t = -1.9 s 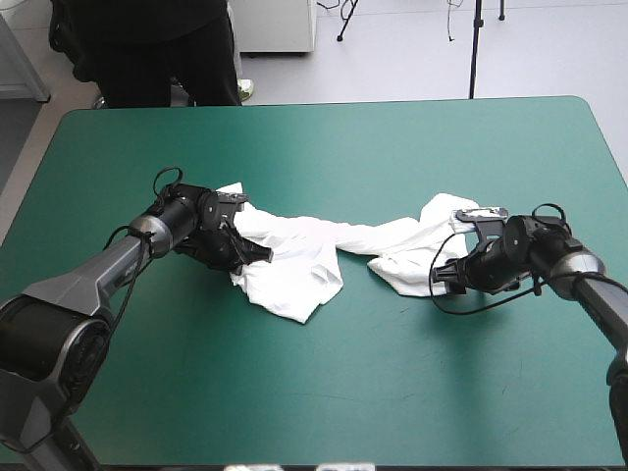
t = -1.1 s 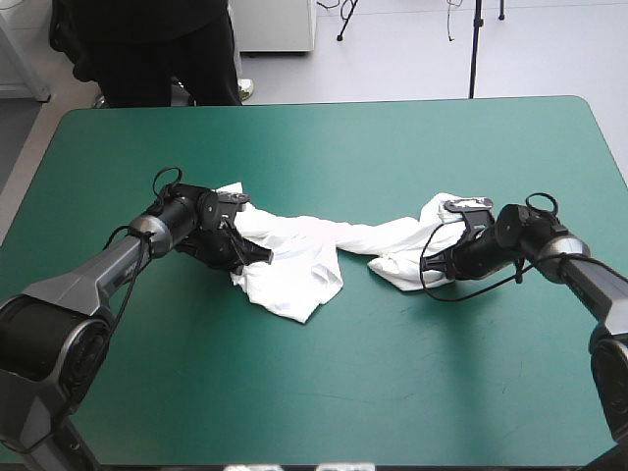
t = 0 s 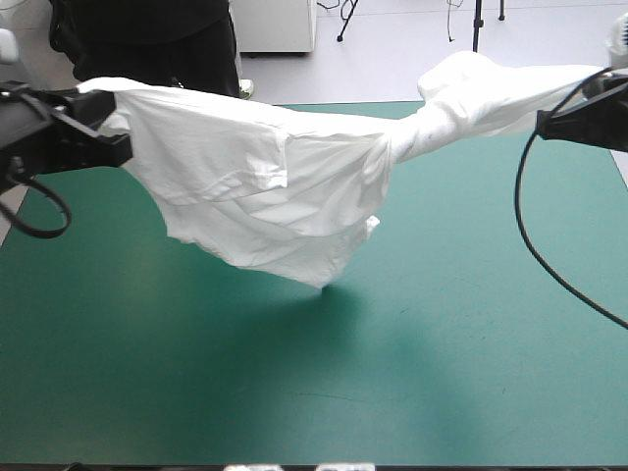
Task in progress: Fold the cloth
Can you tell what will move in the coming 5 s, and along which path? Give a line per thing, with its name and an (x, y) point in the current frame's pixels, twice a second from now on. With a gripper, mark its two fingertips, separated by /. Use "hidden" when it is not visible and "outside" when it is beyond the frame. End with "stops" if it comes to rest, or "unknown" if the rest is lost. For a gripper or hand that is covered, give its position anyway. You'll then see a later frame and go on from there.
white T-shirt: (299, 165) (290, 222) (297, 267) (303, 272) (310, 276) (316, 281) stops
left gripper: (104, 95)/(111, 99) (49, 105)/(58, 112) (117, 143)/(125, 149) (146, 157)/(163, 162) (174, 171)/(201, 175) (199, 187)/(235, 191) (166, 237)/(204, 241) (166, 258)/(211, 261) (183, 269)/(226, 272) (215, 268)/(220, 269) (215, 268)/(220, 269)
right gripper: (586, 84)/(592, 81) outside (586, 203)/(593, 197) (555, 199)/(571, 193) (524, 196)/(549, 189) (498, 194)/(531, 187) (542, 224)/(579, 218) (543, 253)/(581, 248) (529, 271)/(566, 267) (501, 278)/(535, 276) (473, 267)/(499, 265)

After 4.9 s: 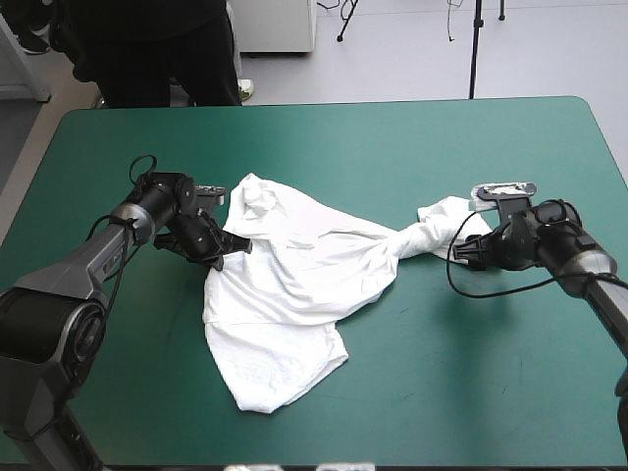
white T-shirt: (316, 280) (316, 280) (306, 261) (307, 266) (314, 284) (321, 303) (316, 295) (312, 286) stops
left gripper: (215, 268)/(220, 269) (215, 268)/(220, 269) (203, 225)/(209, 226) (187, 213)/(193, 217) (168, 224)/(174, 229) (149, 235)/(156, 241) (182, 230)/(188, 234) (211, 226)/(217, 227) (193, 215)/(218, 217) (165, 231)/(200, 232) (161, 266)/(196, 268)
right gripper: (473, 268)/(504, 266) (472, 263)/(485, 263) (480, 228)/(488, 227) (498, 223)/(504, 220) (523, 237)/(529, 233) (547, 251)/(554, 245) (504, 241)/(511, 239) (472, 230)/(478, 230) (469, 204)/(489, 200) (488, 195)/(520, 190) (505, 213)/(539, 209)

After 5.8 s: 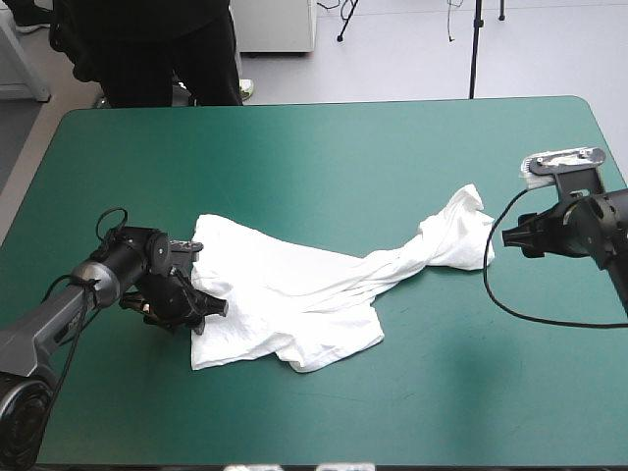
white T-shirt: (314, 284) (319, 281) (328, 279) (337, 276) (333, 234) (321, 172) (334, 210) (351, 266) (365, 309) (363, 307) (361, 304)
left gripper: (170, 331)/(201, 333) (202, 308)/(208, 309) (203, 276)/(209, 277) (204, 244)/(210, 245) (141, 157)/(149, 162) (46, 43)/(56, 52) (74, 90)/(83, 99) (125, 167)/(132, 174) (168, 225)/(175, 231) (186, 217)/(200, 222) (204, 209)/(225, 214)
right gripper: (526, 256)/(560, 252) (500, 246)/(526, 243) (493, 232)/(511, 230) (487, 218)/(496, 216) outside outside outside outside (512, 184)/(521, 180) (483, 180)/(502, 176) (455, 177)/(483, 172)

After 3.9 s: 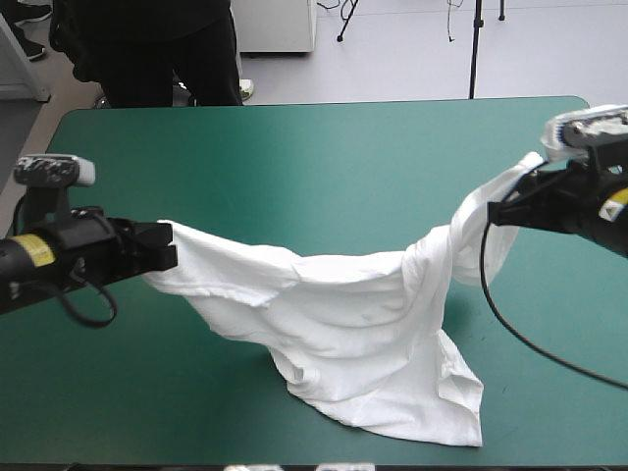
white T-shirt: (365, 310) (363, 307) (361, 305) (360, 303) (360, 303) (360, 303) (360, 303) (360, 302) (361, 301) (360, 294) (326, 225)
left gripper: (164, 227)/(170, 233) (182, 219)/(195, 224) (200, 211)/(219, 216) (199, 197)/(228, 203) (183, 219)/(216, 223) (197, 262)/(228, 266) (218, 271)/(237, 274) (230, 271)/(238, 273) (233, 268)/(239, 269) (227, 251)/(233, 252) (198, 188)/(204, 189)
right gripper: (518, 184)/(525, 181) (490, 181)/(506, 177) (462, 178)/(487, 173) (462, 171)/(494, 165) (491, 221)/(526, 212) (494, 310)/(529, 299) (483, 378)/(513, 362) (461, 398)/(481, 387) (460, 392)/(467, 389) (454, 364)/(460, 362) (462, 220)/(467, 217)

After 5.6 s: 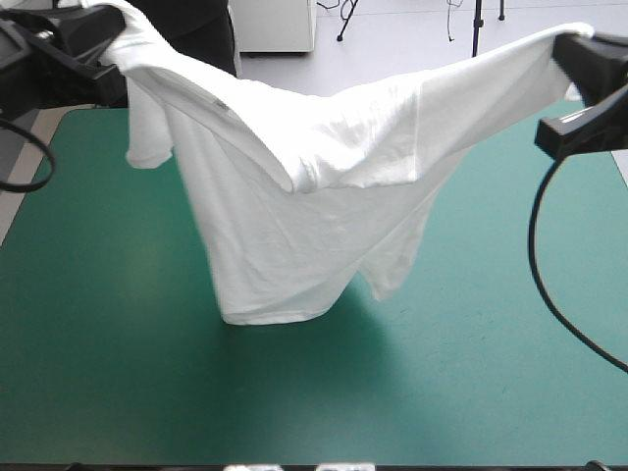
white T-shirt: (309, 162) (316, 197) (277, 289) (323, 281) (347, 268) (349, 275) (349, 278) stops
left gripper: (113, 14)/(121, 21) outside outside (211, 92)/(218, 97) (250, 107)/(256, 110) (270, 131)/(276, 133) (245, 181)/(258, 182) (204, 242)/(228, 242) (176, 302)/(209, 303) (181, 359)/(214, 363) (187, 367)/(211, 371)
right gripper: (554, 45)/(562, 37) outside outside (496, 120)/(502, 116) (467, 123)/(473, 121) (467, 139)/(472, 138) (481, 176)/(496, 174) (499, 223)/(527, 219) (505, 269)/(542, 263) (484, 310)/(518, 302) (476, 349)/(507, 342)

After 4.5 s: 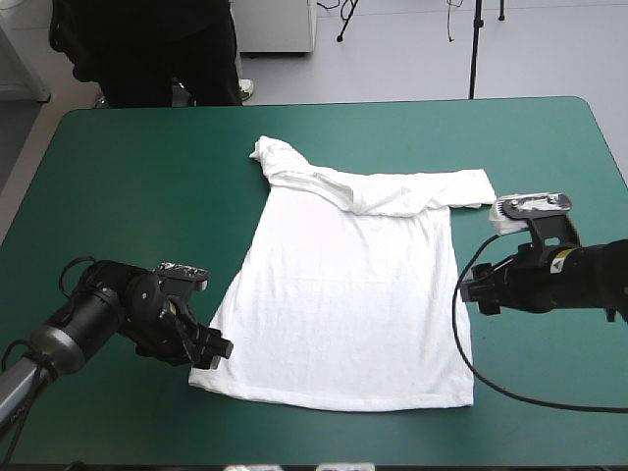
white T-shirt: (349, 283) (349, 283) (349, 283) (349, 283) (349, 283) (345, 241) (329, 196) (312, 167) (315, 168) (355, 103) (335, 60)
left gripper: (182, 363)/(215, 368) (187, 368)/(211, 371) (193, 372)/(208, 374) (204, 371)/(211, 372) (210, 367)/(216, 368) (213, 271)/(218, 272) (141, 123)/(148, 129) (77, 8)/(85, 16) outside outside outside
right gripper: (483, 313)/(516, 305) (475, 352)/(507, 345) (467, 390)/(497, 385) (462, 405)/(477, 401) (454, 405)/(460, 402) (429, 292)/(435, 289) (506, 133)/(514, 128) (579, 10)/(588, 3) outside outside outside

